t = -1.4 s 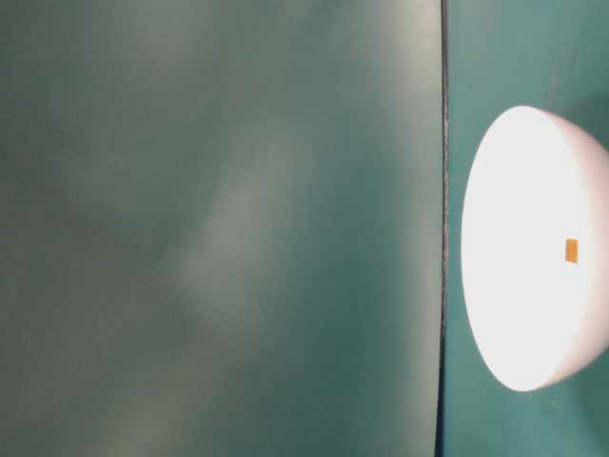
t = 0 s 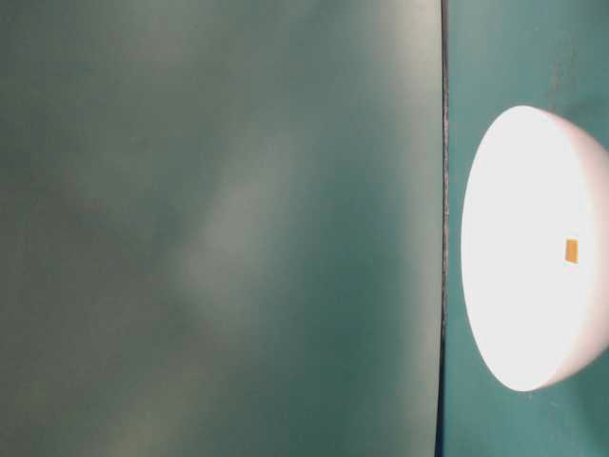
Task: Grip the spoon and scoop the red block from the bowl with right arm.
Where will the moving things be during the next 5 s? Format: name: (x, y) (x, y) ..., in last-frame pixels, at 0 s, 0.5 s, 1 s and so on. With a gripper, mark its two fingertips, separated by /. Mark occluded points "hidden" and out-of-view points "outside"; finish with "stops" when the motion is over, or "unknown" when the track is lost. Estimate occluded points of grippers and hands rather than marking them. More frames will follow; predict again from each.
red plastic spoon: hidden hidden hidden hidden hidden hidden hidden hidden (475, 32) (333, 91) (358, 136)
robot's right gripper: outside outside outside outside outside outside outside outside outside outside (223, 86)/(255, 104)

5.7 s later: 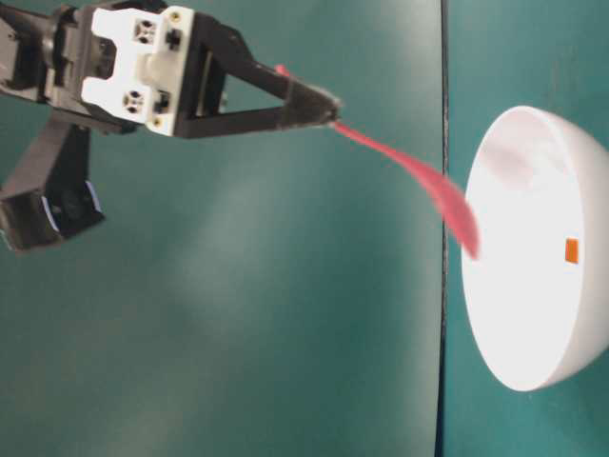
red plastic spoon: (418, 170) (482, 158) (517, 158) (530, 176) (535, 194) (540, 212) (551, 205) (559, 196) (554, 207) (548, 217) (457, 197)
small red block: (575, 251) (575, 251) (575, 257) (573, 273) (568, 290) (563, 307) (561, 311) (560, 311) hidden hidden hidden
robot's right gripper: (321, 108)/(327, 108) (399, 110)/(392, 110) (439, 107)/(426, 109) (463, 145)/(446, 143) (456, 188)/(440, 180) (489, 173)/(469, 168) (521, 143)/(498, 139) (544, 130)/(518, 128) (546, 140)/(520, 137) (531, 138)/(508, 135) (352, 121)/(354, 117)

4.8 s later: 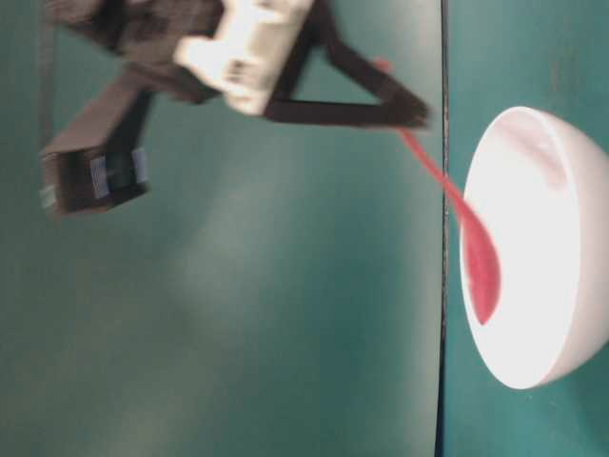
red plastic spoon: (465, 213) (445, 173) (503, 119) (515, 147) (524, 172) (531, 187) (532, 228) (520, 259) (515, 246) (514, 224) (512, 202)
small red block: hidden hidden hidden hidden (574, 272) (572, 287) (553, 319) (531, 342) (524, 326) (521, 301) (518, 275)
white bowl: (538, 248) (538, 248) (538, 248) (538, 248) (538, 248) (538, 248) (538, 249) (539, 271) (540, 270) (540, 262) (540, 255)
robot's right gripper: (425, 128)/(416, 128) (357, 112)/(358, 105) (410, 72)/(407, 67) (462, 92)/(451, 86) (461, 139)/(451, 126) (471, 143)/(460, 133) (478, 178)/(466, 164) (469, 213)/(456, 195) (482, 202)/(465, 187) (493, 190)/(474, 177) (495, 130)/(476, 128)

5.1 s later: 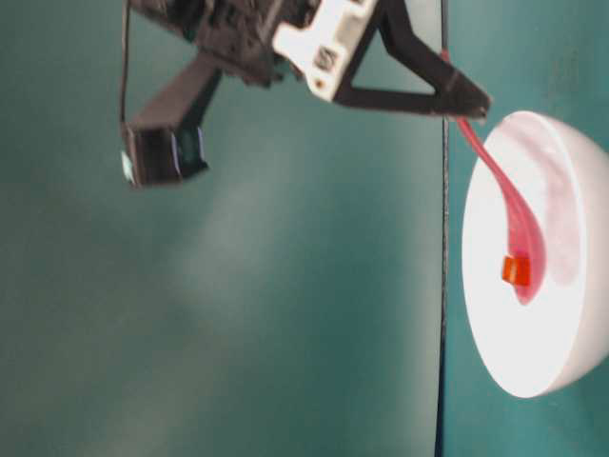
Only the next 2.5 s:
red plastic spoon: (512, 198) (407, 198) (328, 208) (296, 202) (282, 195) (277, 190)
small red block: (518, 270) (398, 270) (317, 281) (290, 272) (276, 266) (272, 262)
robot's right gripper: (485, 117)/(467, 116) (391, 100)/(387, 103) (284, 123)/(295, 125) (260, 110)/(274, 114) (237, 100)/(254, 106) (231, 95)/(249, 101)

